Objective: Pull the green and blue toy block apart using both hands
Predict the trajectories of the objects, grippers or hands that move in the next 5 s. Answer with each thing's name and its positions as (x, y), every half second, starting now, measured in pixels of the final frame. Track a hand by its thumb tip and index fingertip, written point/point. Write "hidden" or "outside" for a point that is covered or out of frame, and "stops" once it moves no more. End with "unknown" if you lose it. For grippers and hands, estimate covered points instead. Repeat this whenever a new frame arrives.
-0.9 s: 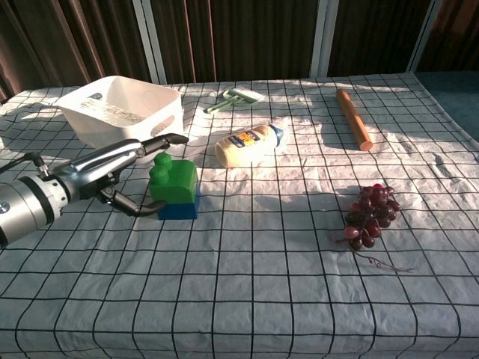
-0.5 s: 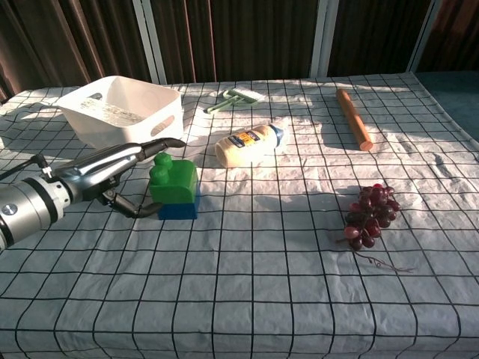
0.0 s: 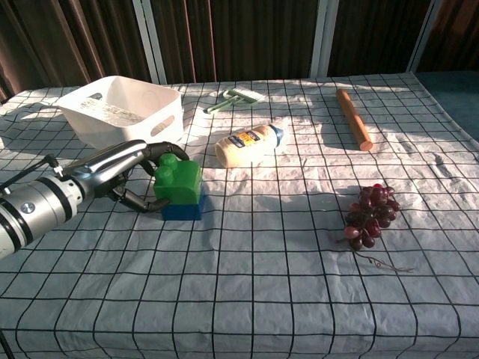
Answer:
green toy block: (178, 180) (169, 141) (158, 113) (167, 109) (176, 105) (180, 102) (175, 93) (161, 71) (122, 55) (89, 135) (97, 197)
blue toy block: (183, 200) (180, 159) (184, 132) (193, 128) (202, 126) (208, 124) (208, 124) (215, 118) (257, 125) (324, 148) (329, 164)
left robot hand: (169, 200)/(188, 159) (165, 163)/(176, 119) (156, 133)/(168, 85) (165, 132)/(176, 80) (174, 129)/(185, 77) (179, 127)/(189, 74) (174, 118)/(184, 65) (159, 92)/(166, 45) (121, 74)/(122, 29) (87, 153)/(96, 113) (90, 215)/(104, 175)
right robot hand: outside outside (476, 91)/(441, 64) (318, 114)/(287, 69) (233, 135)/(213, 85) (208, 131)/(204, 78) (210, 135)/(208, 83) (217, 131)/(218, 80) (260, 138)/(257, 86) (327, 162)/(316, 116) (336, 176)/(317, 127)

